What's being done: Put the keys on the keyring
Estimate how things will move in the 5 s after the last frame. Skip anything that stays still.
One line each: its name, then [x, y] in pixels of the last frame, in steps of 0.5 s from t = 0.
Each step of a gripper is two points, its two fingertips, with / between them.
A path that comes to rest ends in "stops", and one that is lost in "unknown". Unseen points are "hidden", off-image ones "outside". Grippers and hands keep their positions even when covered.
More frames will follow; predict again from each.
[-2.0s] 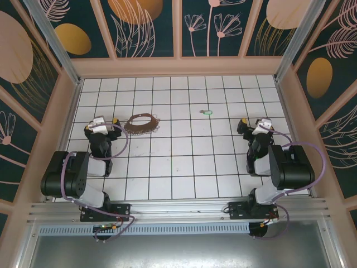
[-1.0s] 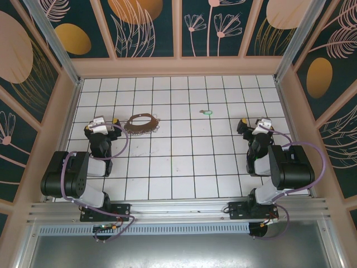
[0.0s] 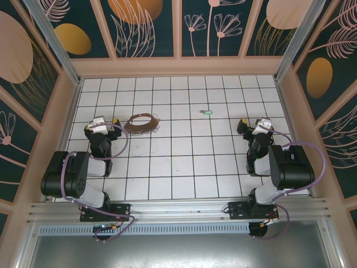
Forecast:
metal plate with keyrings: [142, 124] [142, 124] [142, 124] [142, 124] [142, 124] [142, 124] [142, 124] [142, 124] [144, 127] [148, 137] [152, 144]
robot's left gripper: [93, 124]/[113, 119] [93, 124]/[113, 119] [93, 124]/[113, 119] [90, 112]/[111, 108] [115, 112]/[131, 108] [134, 116]/[150, 112] [135, 119]/[152, 116] [136, 121]/[152, 119] [138, 124]/[154, 122] [143, 136]/[158, 134] [148, 144]/[163, 142]
robot's right gripper: [246, 119]/[265, 124] [246, 119]/[265, 124] [246, 119]/[265, 124] [244, 117]/[263, 122] [227, 111]/[247, 113] [212, 125]/[230, 124] [203, 129]/[220, 127] [201, 129]/[217, 126] [203, 128]/[220, 125] [207, 129]/[223, 126] [209, 136]/[224, 133]

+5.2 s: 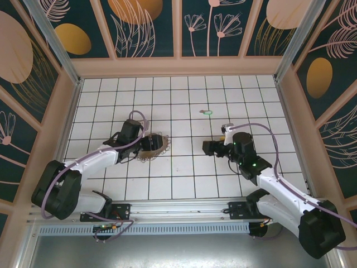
robot's left gripper: [148, 142]/[161, 141] [151, 152]/[156, 152] [151, 153]/[154, 153] [151, 155]/[153, 155] [149, 157]/[152, 157] [145, 155]/[148, 155] [144, 158]/[147, 158] [145, 157]/[147, 157] stops
robot's right gripper: [204, 142]/[220, 139] [199, 149]/[214, 145] stops

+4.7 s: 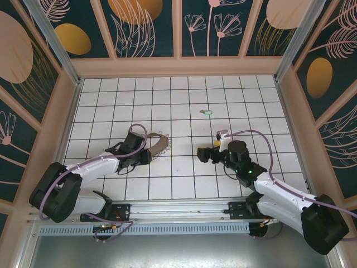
metal plate with keyrings: [153, 145] [153, 145] [153, 145] [153, 147] [158, 146] [161, 139] [167, 143] [175, 145] stops
robot's left gripper: [147, 157]/[149, 157] [148, 157]/[149, 157] [148, 156]/[148, 156] [148, 148]/[148, 148] [153, 141]/[153, 141] [158, 133]/[158, 133] [165, 134]/[165, 134] [172, 135]/[172, 135] [173, 132]/[173, 132] [174, 130]/[174, 130] [173, 136]/[173, 136]
robot's right gripper: [199, 148]/[214, 143] [199, 147]/[214, 143] [199, 147]/[215, 142] [199, 145]/[214, 138] [197, 148]/[208, 138] [194, 138]/[202, 130] [194, 123]/[203, 118] [188, 129]/[196, 124] [181, 137]/[188, 132] [174, 142]/[181, 135] [183, 146]/[188, 136]

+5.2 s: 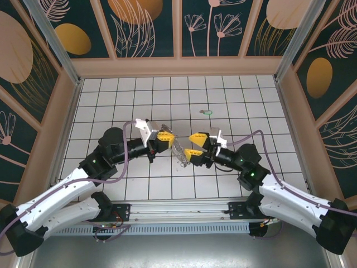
metal plate with keyrings: [175, 146] [178, 152] [177, 156] [181, 154] [180, 155] [179, 155] [178, 150] [178, 154] [178, 155] [179, 156] [180, 158]
robot's left gripper: [174, 137]/[174, 137] [175, 140]/[175, 140] [176, 145]/[176, 145] [178, 147]/[178, 147] [179, 148]/[179, 148] [178, 146]/[179, 149] [173, 137]/[176, 144] [175, 137]/[177, 144] [177, 144]/[179, 151] stops
robot's right gripper: [185, 150]/[189, 138] [187, 154]/[189, 144] [185, 152]/[186, 145] [183, 152]/[183, 147] [182, 151]/[182, 150] [182, 149]/[182, 149] [182, 143]/[182, 143] [180, 148]/[180, 148] [179, 149]/[179, 149] [180, 151]/[180, 151] [181, 154]/[181, 154]

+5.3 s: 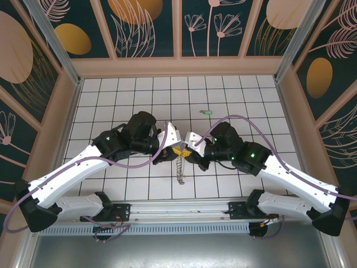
robot's right gripper: [182, 155]/[182, 155] [184, 155]/[184, 155] [183, 153]/[183, 151] [184, 158]/[186, 149] [188, 161]/[189, 151] [191, 161]/[192, 152] [189, 162]/[191, 153] [190, 165]/[191, 156] [190, 166]/[191, 160] [187, 162]/[188, 157] [186, 158]/[187, 153]

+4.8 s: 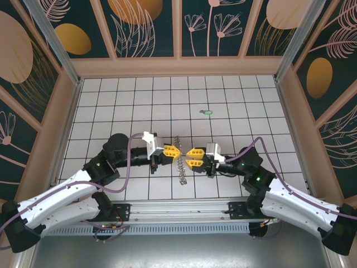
robot's right gripper: [186, 160]/[187, 155] [186, 157]/[187, 151] [184, 156]/[184, 152] [184, 151]/[184, 151] [183, 151]/[183, 151] [183, 152]/[183, 152] [184, 152]/[184, 152] [184, 153]/[184, 153] [184, 157]/[186, 145] [187, 157]/[193, 138] [208, 116]/[224, 108]

